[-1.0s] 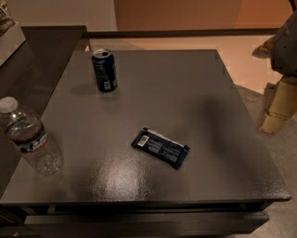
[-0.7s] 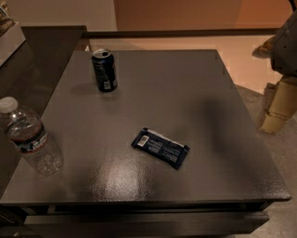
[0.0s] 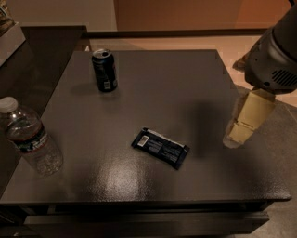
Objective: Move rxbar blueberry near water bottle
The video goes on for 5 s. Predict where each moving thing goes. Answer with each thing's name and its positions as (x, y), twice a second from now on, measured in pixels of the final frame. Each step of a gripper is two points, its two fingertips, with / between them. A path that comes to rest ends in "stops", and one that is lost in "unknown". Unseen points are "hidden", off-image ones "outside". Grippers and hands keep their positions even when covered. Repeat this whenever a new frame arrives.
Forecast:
dark blue snack bar: (161, 148) (161, 148) (161, 148) (161, 148) (161, 148) (161, 148) (161, 148) (160, 144) (149, 139) (130, 142) (111, 146)
robot gripper: (231, 145)/(234, 66) (200, 160)/(210, 80) (174, 175)/(188, 95) (164, 183)/(180, 104) (160, 186)/(176, 108) (159, 177)/(172, 120) (159, 164)/(168, 139) (158, 157)/(166, 135) (148, 152)/(155, 130) (129, 155)/(136, 133) (111, 158)/(116, 136)

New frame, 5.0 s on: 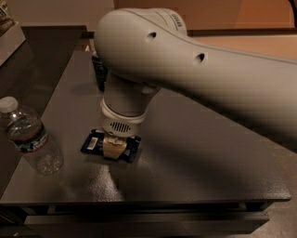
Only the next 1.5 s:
dark blue snack bar: (111, 146) (102, 151) (98, 158) (99, 159)
robot gripper: (111, 158)/(116, 136) (102, 163)/(107, 141) (98, 171)/(104, 143) (95, 185)/(106, 126)

